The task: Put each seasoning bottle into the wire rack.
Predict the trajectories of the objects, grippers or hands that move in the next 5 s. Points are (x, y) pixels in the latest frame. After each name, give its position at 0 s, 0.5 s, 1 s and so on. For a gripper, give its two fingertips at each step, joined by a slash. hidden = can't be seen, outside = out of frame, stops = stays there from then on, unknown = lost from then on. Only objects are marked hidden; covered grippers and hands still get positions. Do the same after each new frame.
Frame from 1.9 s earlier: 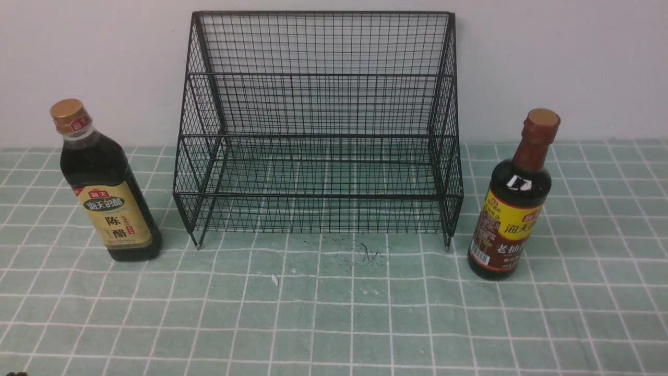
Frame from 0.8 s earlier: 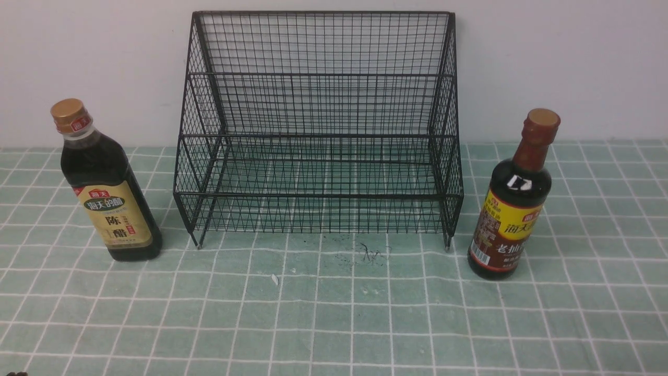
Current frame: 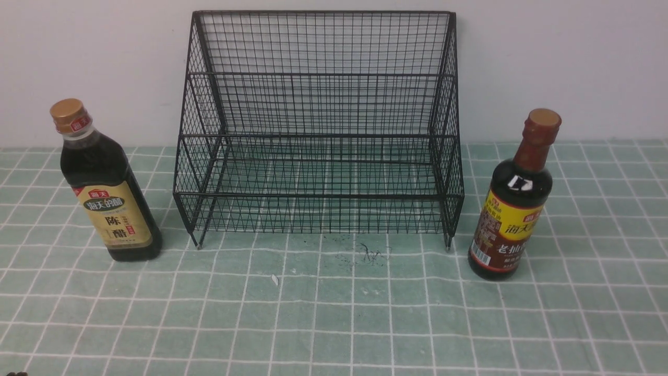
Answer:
soy sauce bottle with yellow and brown label: (515, 198) (515, 198) (515, 198) (515, 198) (528, 187) (472, 109) (406, 65) (415, 87) (421, 106) stops
robot's right gripper: outside outside (558, 73)/(599, 63) (509, 138)/(552, 127) (523, 151)/(545, 144) (493, 20)/(518, 8) outside (404, 30)/(424, 18) (393, 40)/(420, 24) outside outside

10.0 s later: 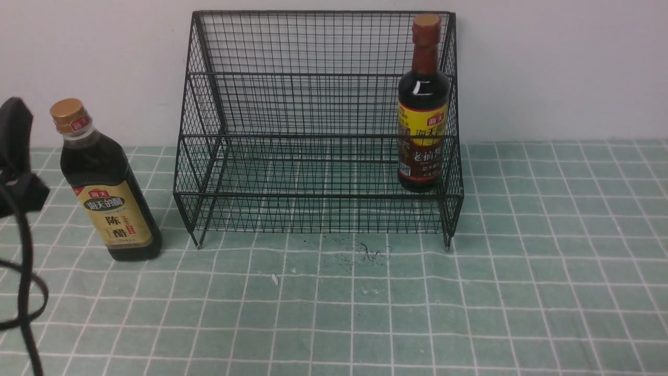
vinegar bottle with beige label: (105, 184) (105, 184) (105, 184) (98, 149) (95, 14) (193, 63) (240, 99) (245, 110) stops
robot's left gripper: outside/(1, 91) (13, 49)/(76, 40) (55, 89)/(109, 81) (62, 67)/(92, 64) outside outside (243, 12)/(267, 13) (235, 12)/(271, 16) outside (81, 109)/(81, 109) outside

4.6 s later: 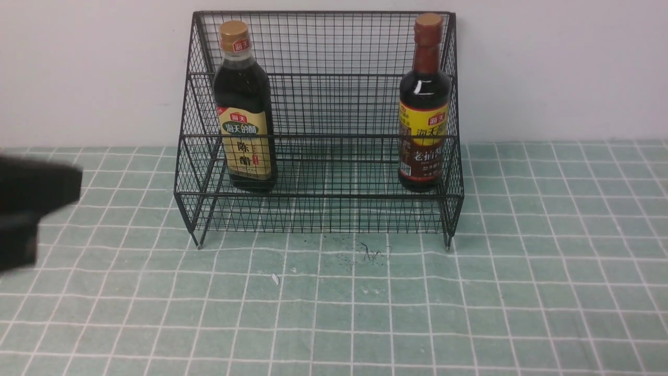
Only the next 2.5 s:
robot's left gripper: (63, 164)/(63, 164) outside outside outside stops

